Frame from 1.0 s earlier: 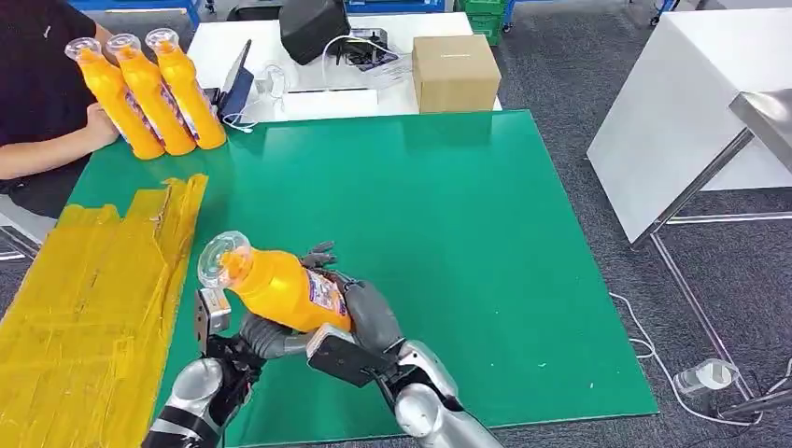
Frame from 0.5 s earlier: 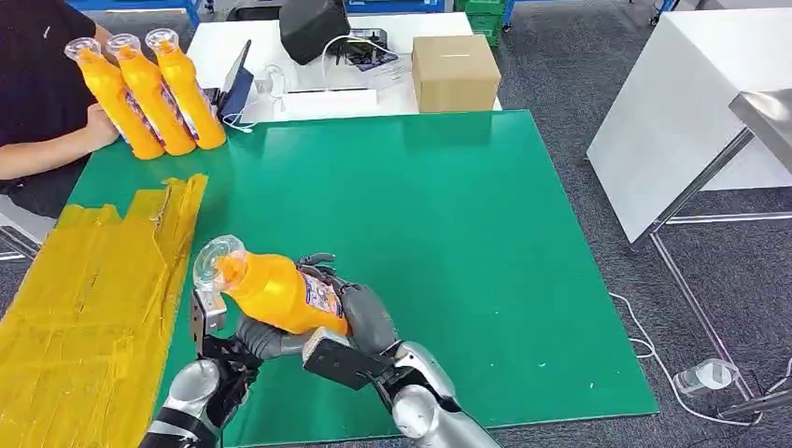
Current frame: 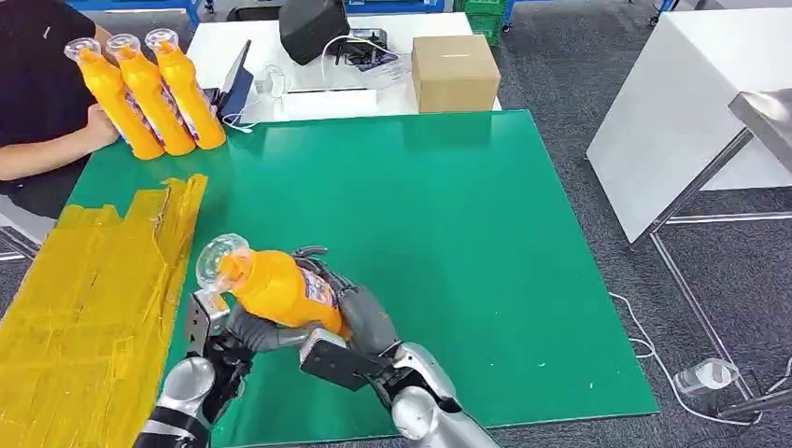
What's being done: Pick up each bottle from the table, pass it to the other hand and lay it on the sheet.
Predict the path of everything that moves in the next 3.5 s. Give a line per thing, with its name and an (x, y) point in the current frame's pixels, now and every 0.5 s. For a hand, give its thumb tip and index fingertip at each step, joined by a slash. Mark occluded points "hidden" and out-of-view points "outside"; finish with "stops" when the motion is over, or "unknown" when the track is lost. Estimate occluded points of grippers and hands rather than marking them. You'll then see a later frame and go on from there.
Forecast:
orange soda bottle: (276, 287) (233, 260) (188, 254) (178, 277) (168, 298) (164, 301) (167, 296) (177, 281)
left robot hand: (318, 327)/(327, 250) (273, 286)/(261, 218) (196, 270)/(198, 213) (174, 294)/(190, 238) (161, 316)/(187, 263) (158, 319)/(179, 260) (165, 302)/(173, 246) (181, 244)/(136, 178)
right robot hand: (308, 340)/(295, 259) (319, 350)/(324, 265) (329, 349)/(337, 262) (330, 346)/(338, 259) (327, 341)/(335, 255) (326, 337)/(334, 250) (326, 340)/(332, 253) (329, 350)/(335, 262)
human hand: (98, 105)/(116, 119) (99, 105)/(116, 119) (96, 106)/(114, 120) (94, 106)/(113, 120) (94, 106)/(113, 120) (94, 105)/(111, 119) (81, 105)/(97, 116) (41, 118)/(59, 127)

